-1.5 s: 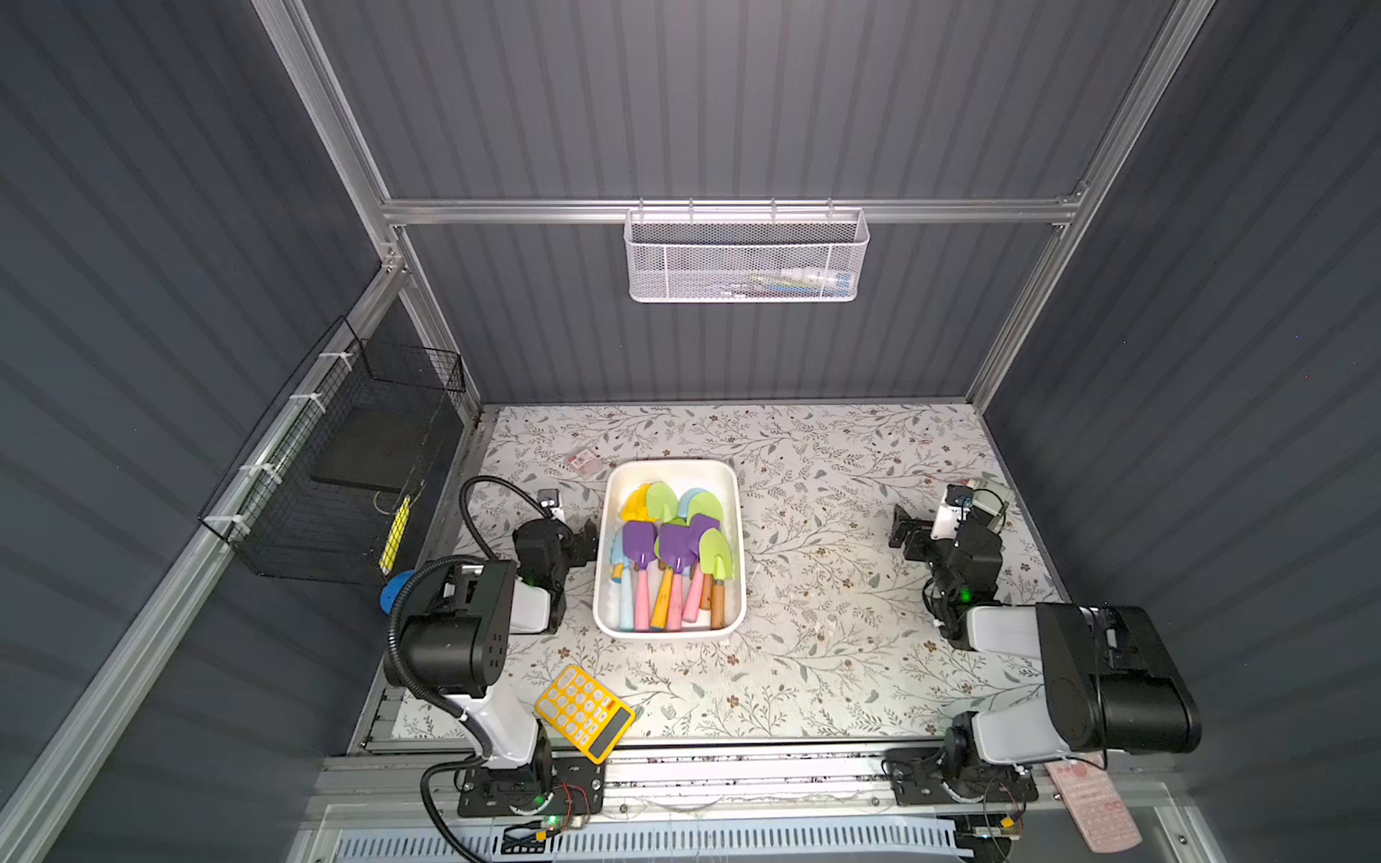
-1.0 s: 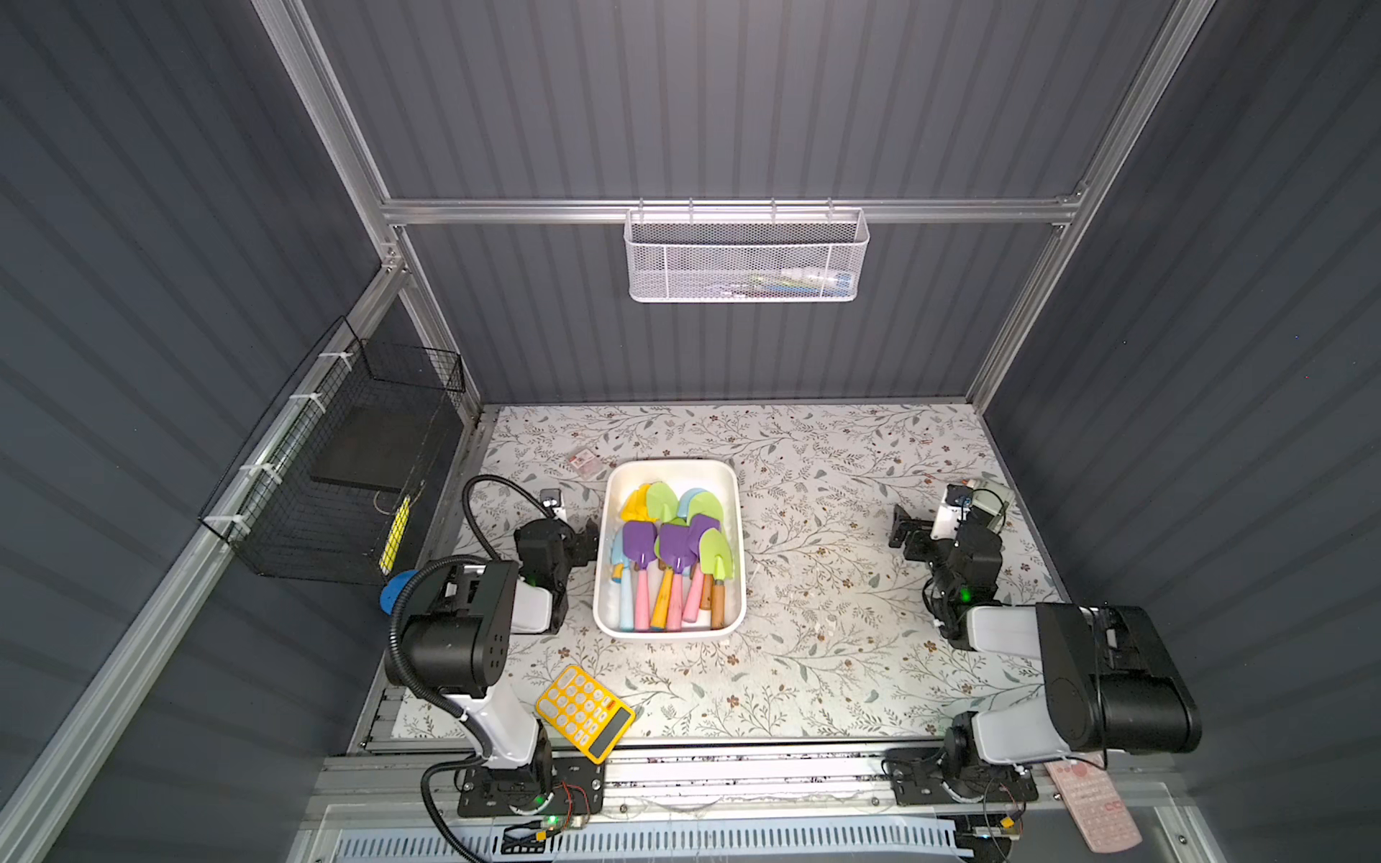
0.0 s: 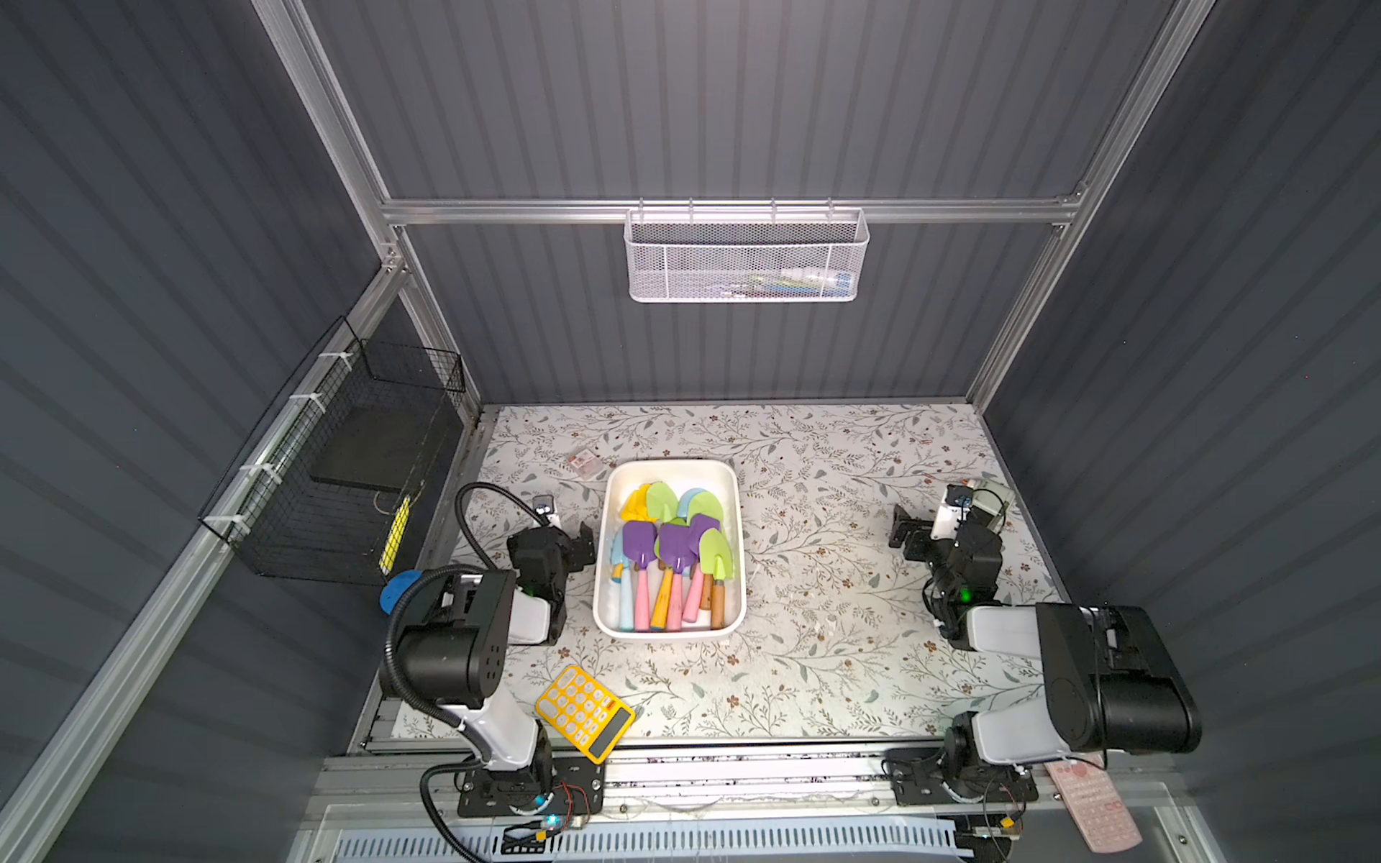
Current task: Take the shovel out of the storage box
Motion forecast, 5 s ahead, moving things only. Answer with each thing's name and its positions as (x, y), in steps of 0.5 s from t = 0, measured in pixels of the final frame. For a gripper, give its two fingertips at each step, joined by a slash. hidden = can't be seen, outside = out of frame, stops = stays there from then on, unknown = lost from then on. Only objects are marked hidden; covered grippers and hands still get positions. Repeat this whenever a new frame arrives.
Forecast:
robot's left gripper: (531, 530)/(582, 525) (504, 509)/(558, 493) (524, 499)/(573, 476) (544, 479)/(590, 457) (590, 486)/(638, 470) (669, 532)/(721, 535) (700, 565)/(736, 565) (704, 574)/(729, 575) (709, 580)/(728, 580) stops
robot's right gripper: (898, 507)/(949, 510) (934, 474)/(986, 493) (947, 473)/(996, 507) (894, 481)/(951, 496) (892, 472)/(951, 486) (881, 486)/(938, 503) (865, 518)/(921, 530) (853, 533)/(904, 542) stops

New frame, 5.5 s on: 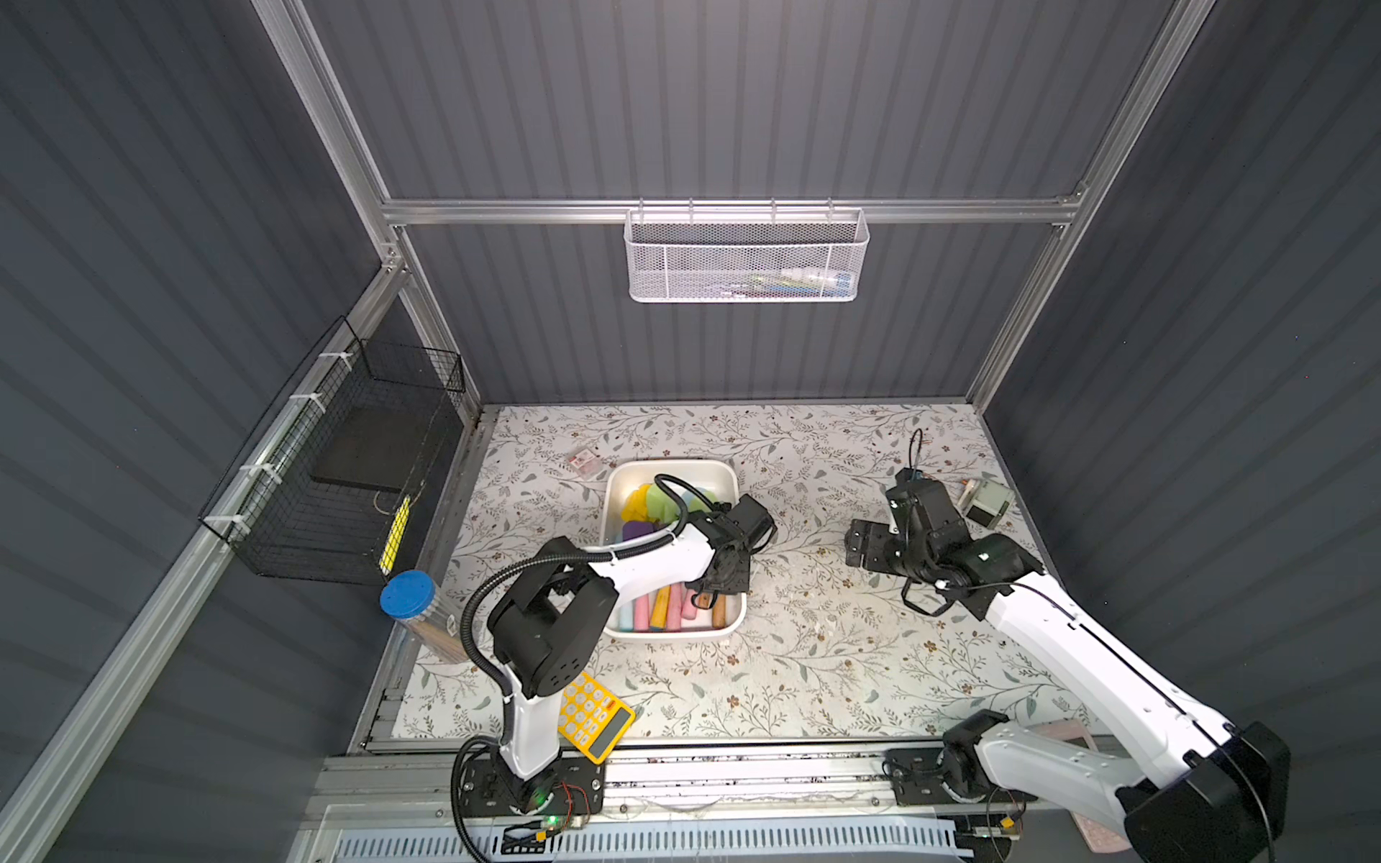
green shovel with wooden handle: (719, 576) (721, 570) (714, 553) (708, 537) (712, 526) (716, 513) (720, 513) (717, 513) (712, 511) (721, 507) (781, 440)
robot's left gripper: (716, 582)/(727, 583) (717, 575)/(729, 576) (702, 550)/(714, 549) (699, 541)/(710, 540) (703, 530)/(714, 529) (712, 515)/(723, 513) (715, 518)/(725, 516) (709, 518)/(719, 516) (704, 517)/(715, 514) (662, 505)/(701, 495) (625, 517)/(674, 508)
robot's right gripper: (846, 537)/(897, 546) (840, 539)/(890, 547) (804, 537)/(847, 544) (732, 557)/(770, 562) (710, 555)/(740, 558) (719, 548)/(741, 556) (709, 545)/(726, 552) (699, 542)/(711, 548) (697, 543)/(702, 546) (710, 544)/(715, 547) (771, 468)/(777, 472)

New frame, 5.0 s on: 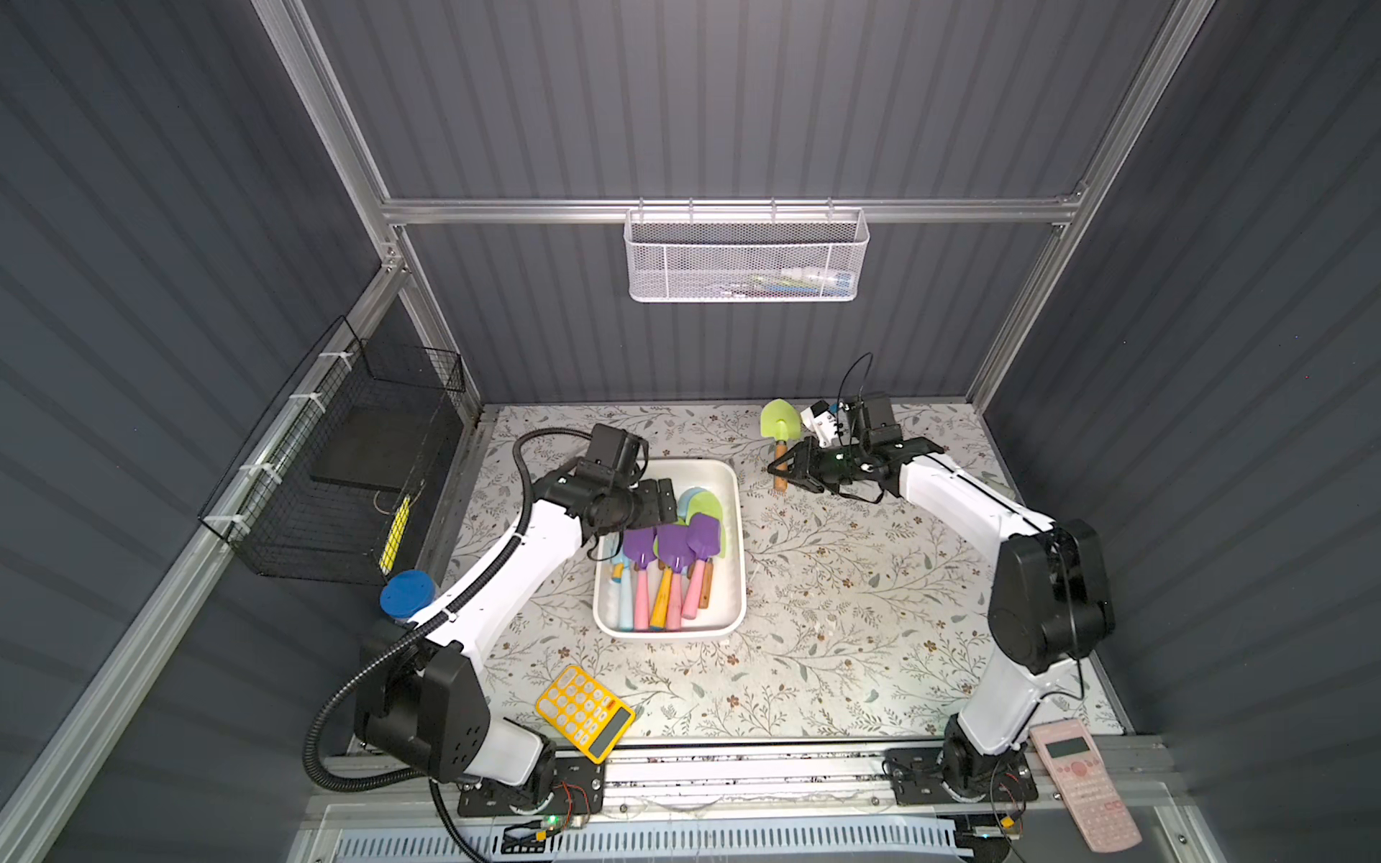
robot's left gripper: (625, 514)/(674, 505) (623, 539)/(672, 531) (620, 544)/(669, 537) (619, 546)/(668, 539) (612, 548)/(662, 542) (648, 552)/(680, 554) (682, 563)/(705, 566) (691, 563)/(711, 565) stops
robot's right gripper: (770, 470)/(776, 474) (772, 457)/(777, 461) (766, 467)/(772, 471) (770, 472)/(779, 479) (778, 481)/(794, 492) (793, 499)/(812, 506) (811, 533)/(831, 538) (813, 547)/(834, 553) stops

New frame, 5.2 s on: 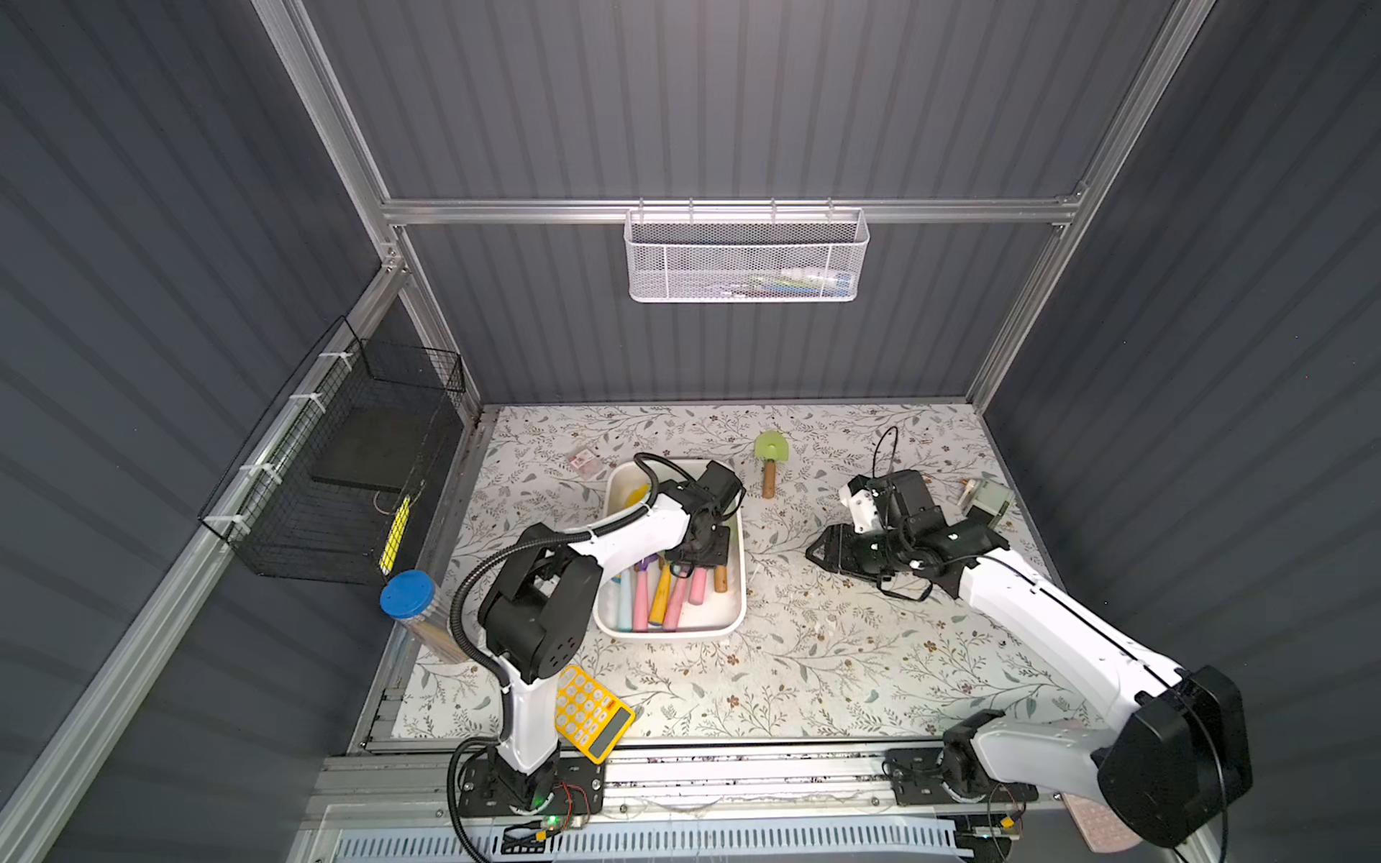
purple shovel with pink handle: (703, 550) (706, 531) (702, 551) (706, 546) (708, 542) (716, 517) (723, 500) (727, 498) (730, 497) (748, 485) (793, 465)
robot's left gripper: (701, 559)/(711, 560) (703, 535)/(713, 536) (698, 567)/(708, 568) (704, 557)/(714, 557) (708, 556)/(717, 556) (714, 516)/(725, 516) (724, 501)/(734, 500) (727, 500)/(737, 498) (729, 496)/(738, 493) (708, 496)/(748, 488) (665, 488)/(712, 481)
robot's right gripper: (806, 552)/(827, 557) (795, 555)/(814, 560) (794, 556)/(813, 561) (794, 562)/(813, 567) (794, 562)/(813, 567) (779, 556)/(796, 562) (743, 548)/(760, 558) (721, 529)/(734, 538) (712, 528)/(717, 533) (723, 531)/(727, 535) (799, 494)/(802, 500)

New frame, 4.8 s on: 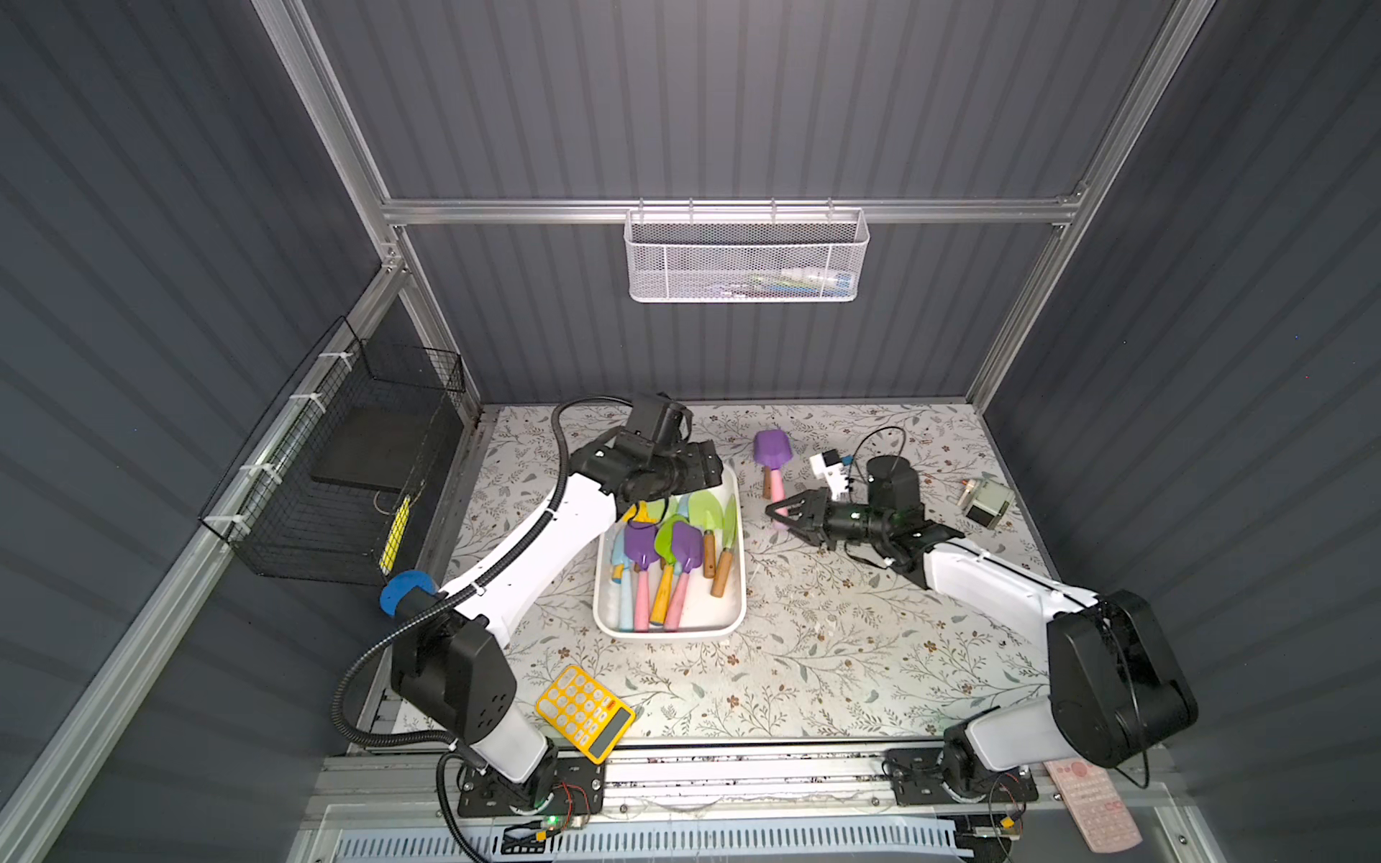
purple shovel with pink handle: (773, 472) (824, 453) (820, 447) (811, 458) stops
robot's left gripper: (678, 478)/(722, 467) (668, 532)/(712, 531) (669, 547)/(713, 546) (667, 551)/(711, 550) (666, 552)/(710, 552) (665, 551)/(708, 551) (697, 564)/(724, 567) (710, 559)/(729, 560) (718, 558)/(734, 560) (721, 559)/(729, 560) (722, 537)/(732, 539)
robot's right gripper: (766, 513)/(770, 518) (817, 478)/(820, 484) (815, 466)/(818, 472) (805, 473)/(807, 480) (802, 481)/(807, 493) (810, 480)/(824, 502) (840, 500)/(862, 520) (837, 505)/(861, 523) (837, 508)/(861, 525) (835, 506)/(859, 523) (814, 510)/(836, 524)

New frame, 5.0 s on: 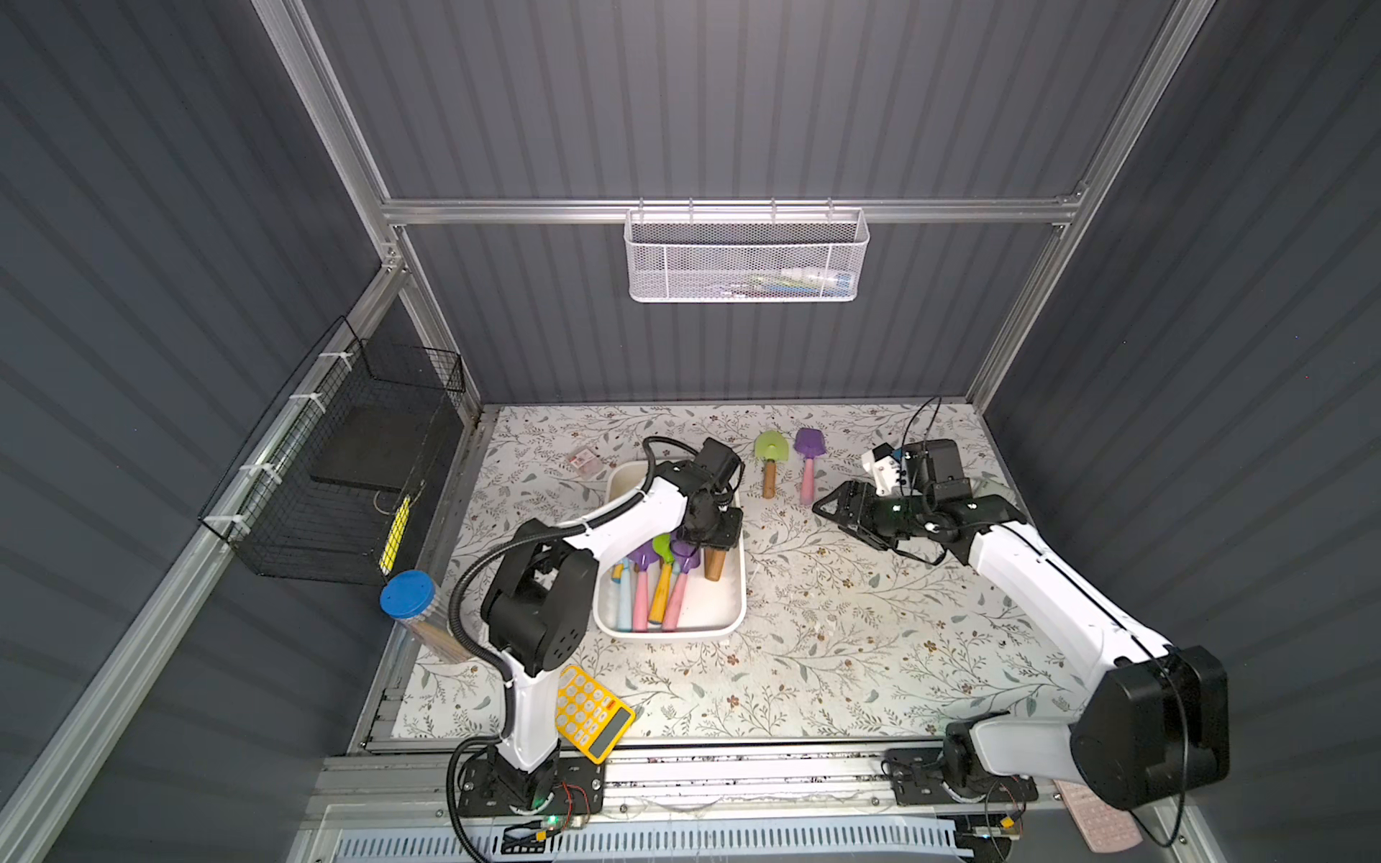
green shovel with wooden handle: (721, 531) (730, 494) (745, 485) (750, 485) (754, 487) (788, 474) (832, 456) (842, 448) (837, 458) stops
robot's left gripper: (721, 543)/(731, 544) (734, 497)/(744, 496) (754, 499)/(763, 497) (759, 502)/(767, 499) (751, 500)/(770, 495) (701, 486)/(737, 482) (672, 530)/(710, 529) (665, 542)/(703, 542) stops
robot's right gripper: (816, 507)/(839, 522) (787, 531)/(796, 544) (743, 532)/(759, 538) (737, 526)/(745, 528) (738, 527)/(742, 529) (793, 507)/(800, 510) (835, 480)/(845, 482) (841, 473)/(851, 475) (833, 483)/(843, 484) (828, 484)/(845, 487) (839, 463)/(869, 469)

